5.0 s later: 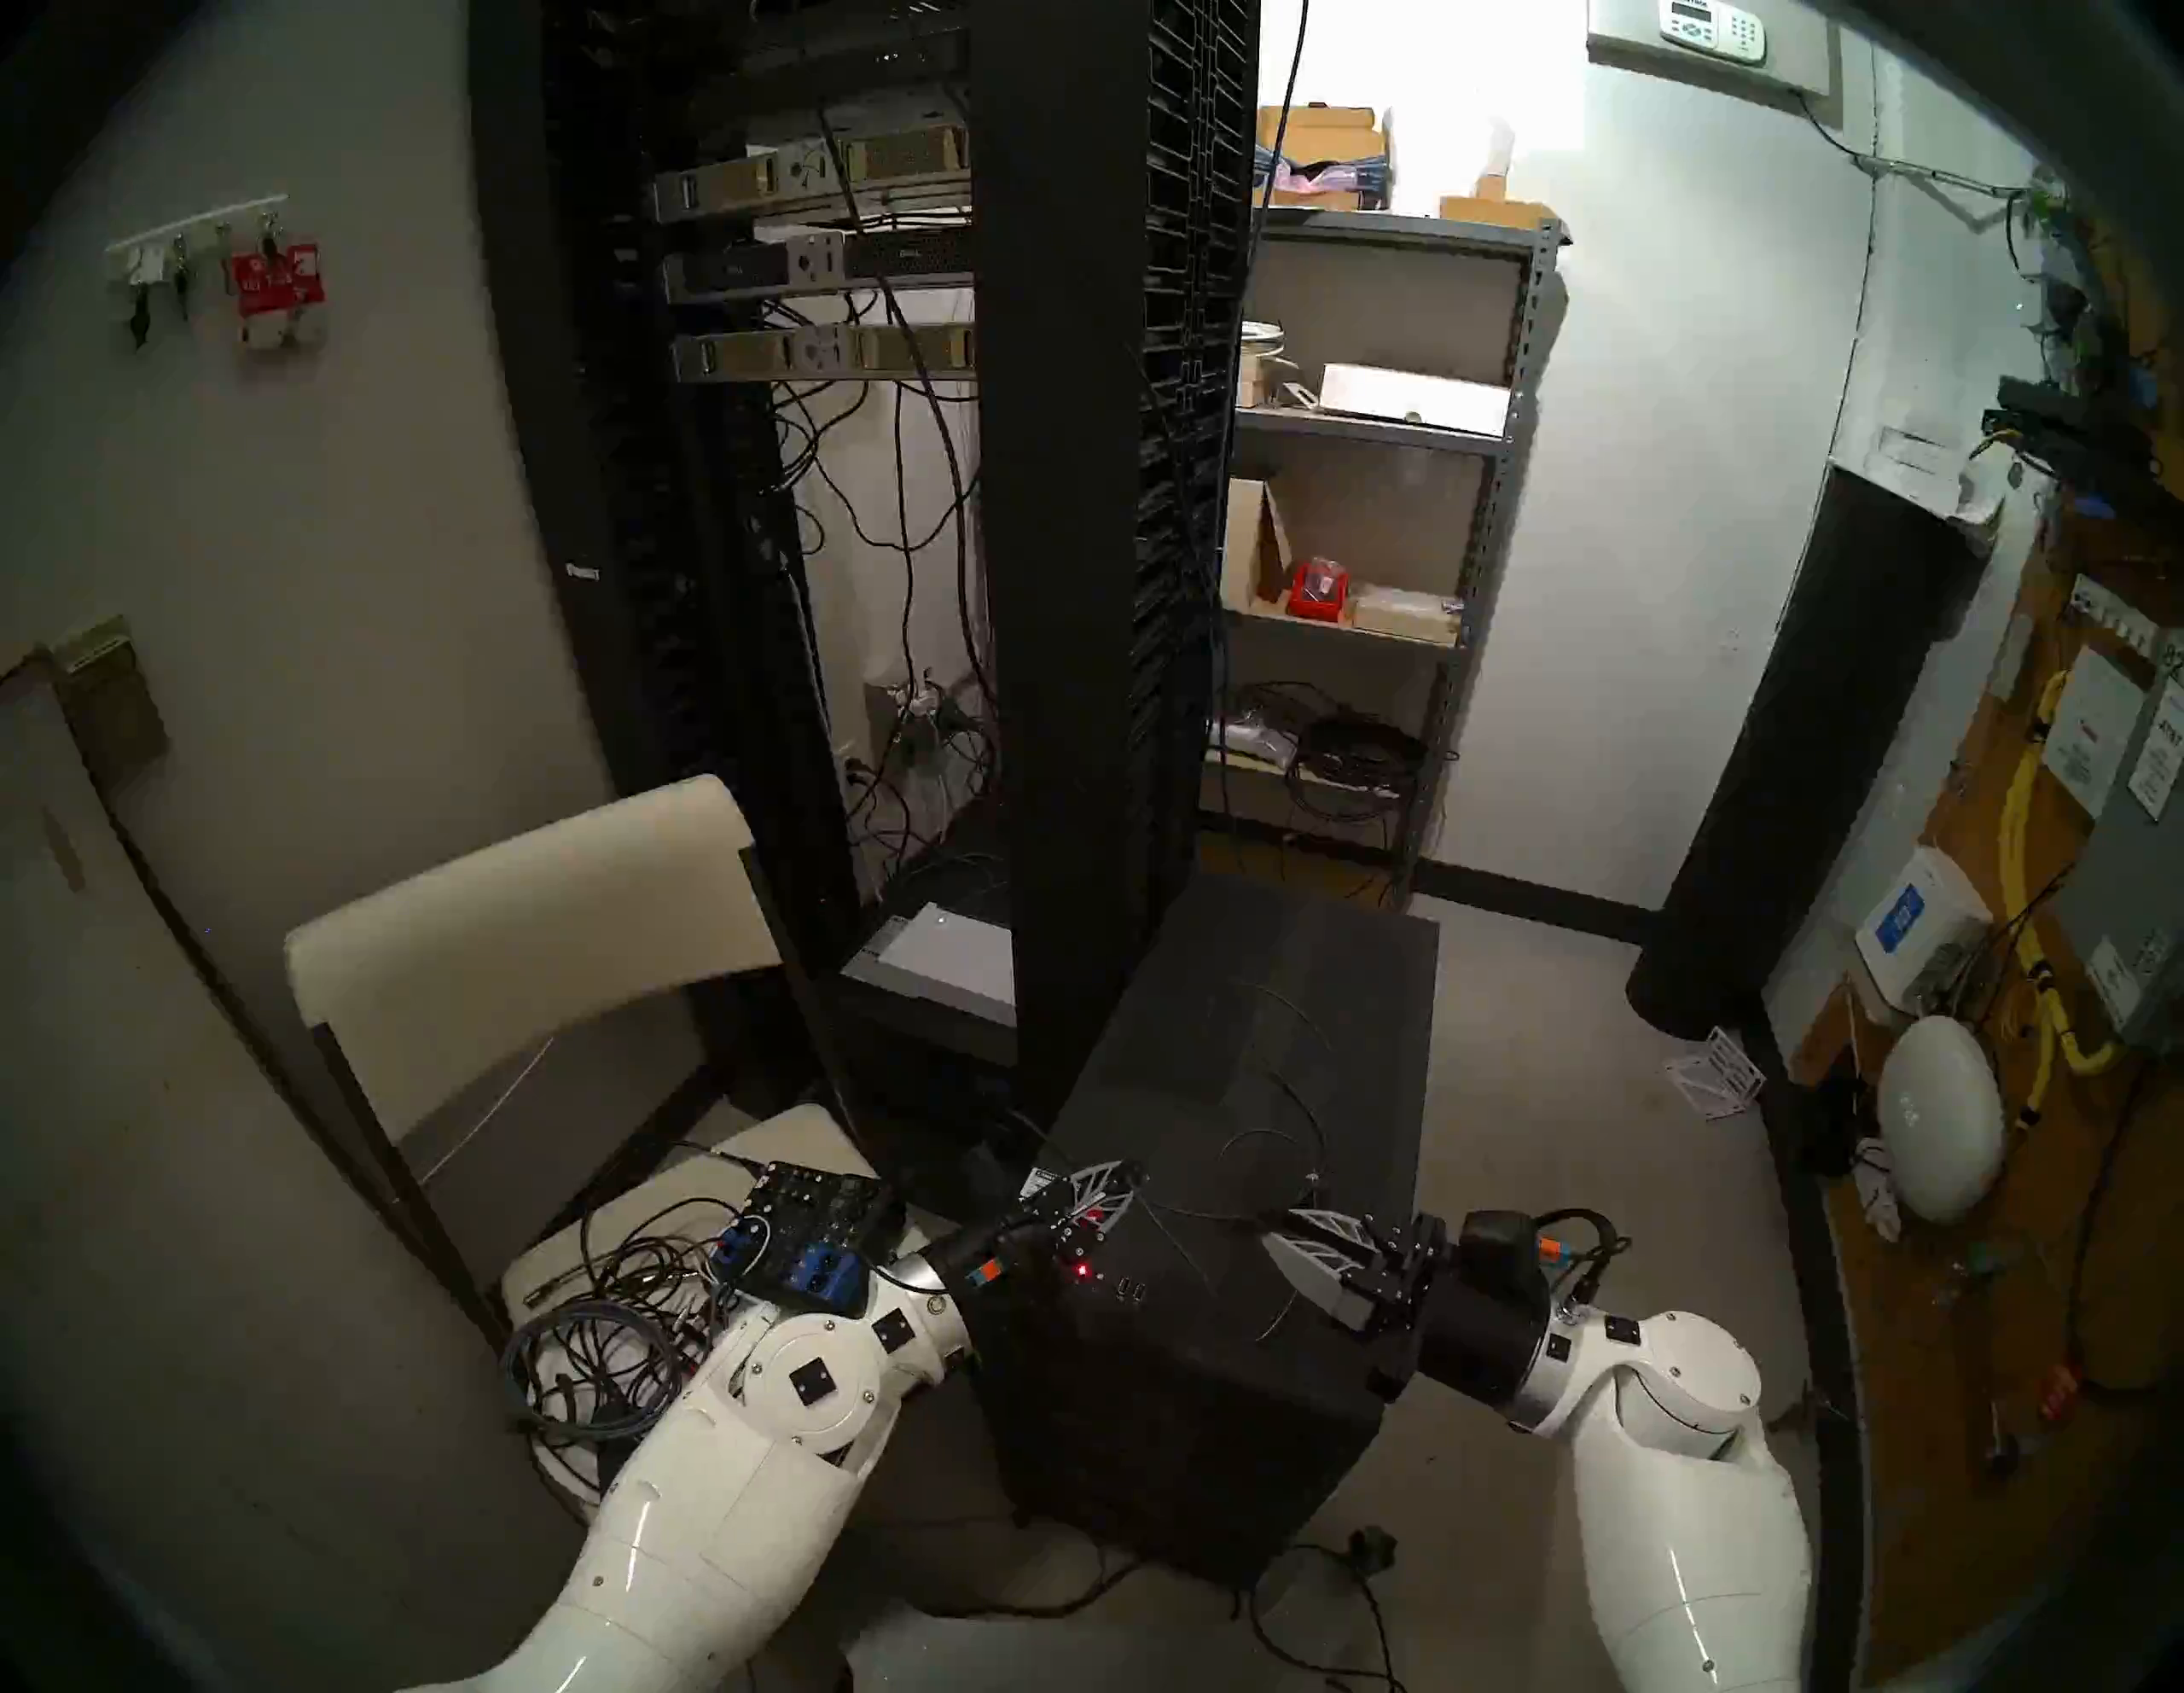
robot's left gripper: (1135, 1162)/(1140, 1169) (1136, 1164)/(1141, 1170) (1143, 1176)/(1149, 1183) (1125, 1181)/(1131, 1187) (1130, 1186)/(1136, 1191) (1131, 1207)/(1136, 1210) (1131, 1219)/(1136, 1223) (1130, 1238)/(1135, 1242) (1130, 1252)/(1135, 1256) stops
robot's right gripper: (1269, 1192)/(1245, 1241) (1219, 1288)/(1218, 1291) (1199, 1357)/(1199, 1360) (1200, 1345)/(1199, 1348) (1213, 1302)/(1212, 1304) (1212, 1289)/(1211, 1291) stops

